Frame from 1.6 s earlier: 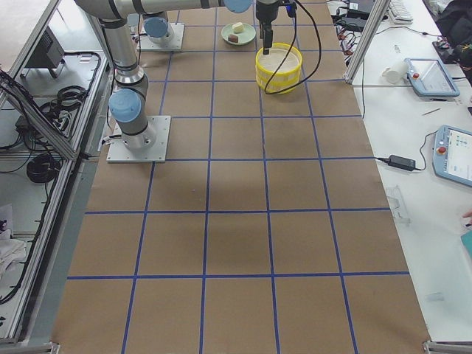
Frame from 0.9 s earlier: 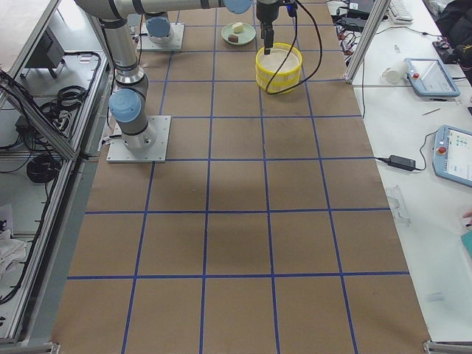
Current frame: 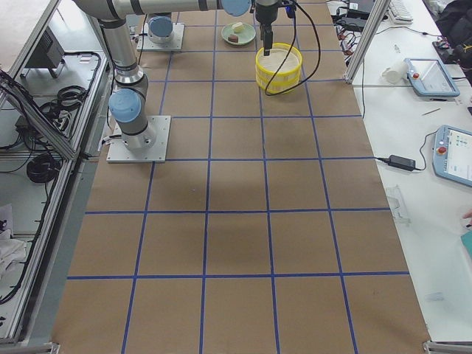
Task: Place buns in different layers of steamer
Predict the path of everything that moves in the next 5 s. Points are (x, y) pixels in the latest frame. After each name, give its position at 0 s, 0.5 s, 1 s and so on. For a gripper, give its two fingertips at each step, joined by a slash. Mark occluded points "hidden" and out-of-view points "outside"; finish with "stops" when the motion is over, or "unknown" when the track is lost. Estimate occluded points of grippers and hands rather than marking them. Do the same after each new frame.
pale cream bun: (237, 28) (237, 28) (237, 28) (237, 28) (237, 28) (237, 28) hidden hidden hidden (258, 4) (263, 5)
robot's left gripper: (245, 8)/(250, 16) (240, 16)/(245, 25) (239, 19)/(244, 29) (239, 22)/(244, 31) (239, 24)/(244, 33) (238, 26)/(242, 35) (239, 29)/(242, 34) (242, 30)/(242, 30) (251, 18)/(251, 18) (262, 7)/(263, 8) (267, 6)/(267, 7)
robot's right gripper: (264, 42)/(267, 56) (264, 42)/(267, 56) (264, 42)/(267, 56) (269, 43)/(272, 57) (271, 44)/(274, 58) (270, 45)/(274, 59) (275, 47)/(279, 61) (284, 57)/(288, 71) (285, 68)/(288, 82) (282, 71)/(284, 84) (281, 77)/(282, 83)

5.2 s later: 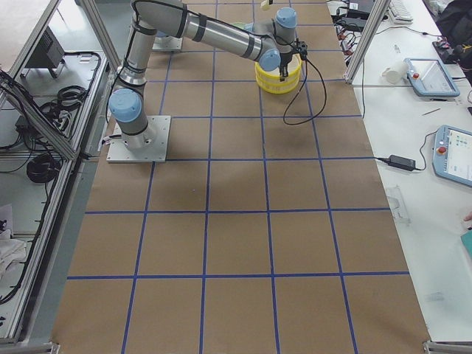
pale cream bun: (265, 5) (273, 15) (281, 25) hidden hidden hidden hidden hidden hidden hidden hidden
yellow steamer layer: (279, 63) (282, 74) (285, 86) (286, 91) (287, 97) (288, 101) (288, 101) (288, 99) (289, 98) (285, 79) (281, 64)
robot's left gripper: (269, 7)/(269, 7) (276, 11)/(277, 11) (283, 24)/(284, 25) (289, 45)/(290, 45) (286, 57)/(287, 57) (282, 50)/(288, 52) (273, 27)/(279, 34) (259, 6)/(264, 14) (248, 9)/(250, 18) (241, 22)/(241, 30) (238, 27)/(237, 34)
robot's right gripper: (282, 80)/(282, 82) (285, 81)/(285, 82) (293, 98)/(293, 99) (295, 112)/(296, 113) (295, 113)/(295, 115) (295, 114)/(295, 115) (295, 114)/(295, 115) (295, 113)/(296, 114) (296, 112)/(296, 113) (289, 93)/(289, 94) (279, 74)/(279, 75)

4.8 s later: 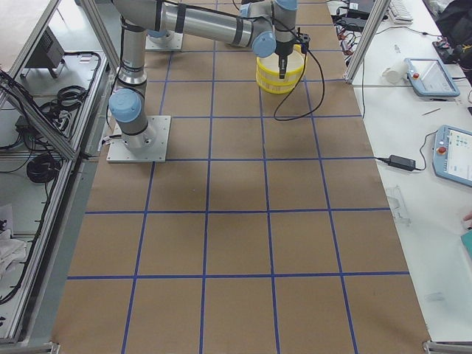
robot's left gripper: (239, 25)/(238, 33) (239, 31)/(237, 38) (239, 37)/(237, 44) (237, 34)/(236, 41) (235, 35)/(234, 41) (235, 36)/(234, 41) (235, 37)/(234, 42) (235, 38)/(234, 41) (239, 36)/(238, 37) (249, 23)/(249, 24) (258, 13)/(258, 13)

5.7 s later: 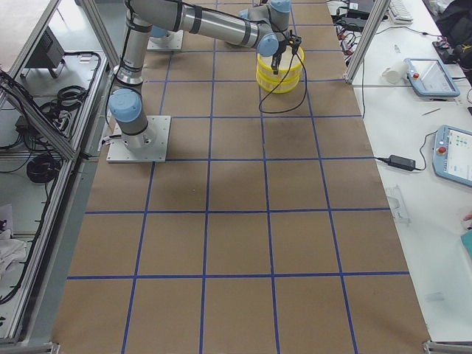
robot's left gripper: (260, 11)/(260, 12) (260, 12)/(260, 12) (260, 12)/(260, 12) (260, 12)/(260, 13) (260, 12)/(260, 13) (259, 13)/(259, 14) (259, 14)/(259, 14) (259, 14)/(259, 15) (261, 13)/(261, 13) (272, 16)/(272, 17) (283, 27)/(283, 27)
robot's right gripper: (276, 74)/(276, 75) (276, 74)/(275, 76) (274, 76)/(273, 77) (274, 75)/(274, 76) (274, 76)/(274, 77) (274, 76)/(274, 77) (273, 75)/(273, 76) (274, 74)/(272, 76) (278, 58)/(274, 71) (272, 50)/(269, 63) (259, 40)/(261, 53)

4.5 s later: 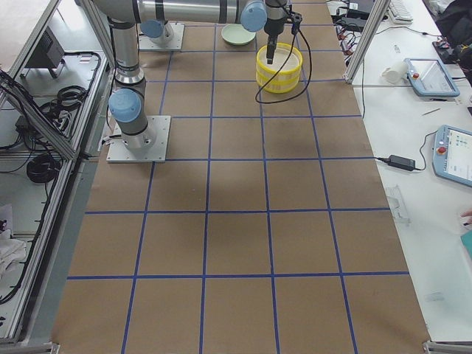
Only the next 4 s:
robot's left gripper: (271, 15)/(271, 16) (282, 26)/(283, 26) (285, 43)/(285, 43) (282, 48)/(286, 50) (277, 31)/(284, 36) outside/(270, 5) outside outside outside
robot's right gripper: (273, 51)/(270, 64) (260, 40)/(261, 53) (257, 40)/(259, 53) (258, 41)/(260, 54) stops

